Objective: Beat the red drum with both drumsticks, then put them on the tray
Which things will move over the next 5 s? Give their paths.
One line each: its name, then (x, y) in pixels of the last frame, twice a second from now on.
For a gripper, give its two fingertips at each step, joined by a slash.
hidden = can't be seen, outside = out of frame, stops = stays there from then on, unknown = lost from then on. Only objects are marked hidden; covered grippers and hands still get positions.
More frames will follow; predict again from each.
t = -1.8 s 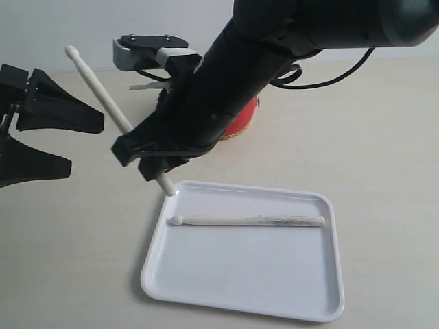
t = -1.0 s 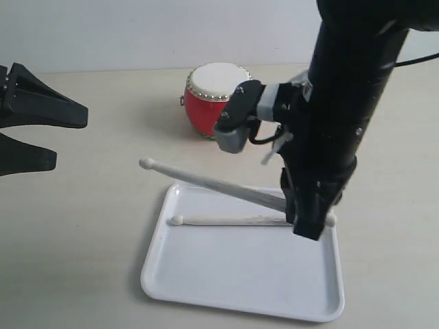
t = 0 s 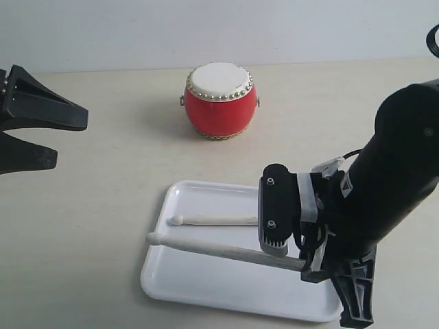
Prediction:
white wooden drumstick: (245, 255) (247, 266) (245, 272) (242, 277) (239, 280) stops
robot's left gripper: (58, 160)/(89, 123) (58, 160)/(89, 124) (59, 160)/(89, 124) (60, 162)/(89, 126) (62, 162)/(88, 130) (69, 155)/(70, 154) (37, 102)/(37, 102) (63, 117)/(63, 118) (63, 117)/(64, 117) (6, 63)/(7, 63) outside
robot's right gripper: (307, 280)/(306, 265) (311, 292)/(309, 277) (308, 289)/(306, 273) (307, 296)/(305, 263) (299, 279)/(301, 254) (283, 229)/(283, 228) (296, 179)/(296, 179) (306, 125)/(306, 125) (306, 124)/(306, 124) stops

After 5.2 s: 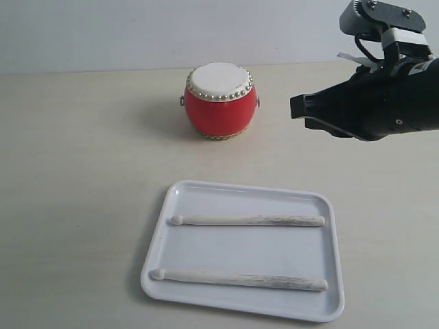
robot's right gripper: (306, 121)/(306, 121) (306, 121)/(306, 121) (306, 121)/(306, 121) (306, 121)/(306, 121) (306, 121)/(306, 121) (306, 120)/(307, 120) (373, 33)/(374, 33) outside outside outside outside

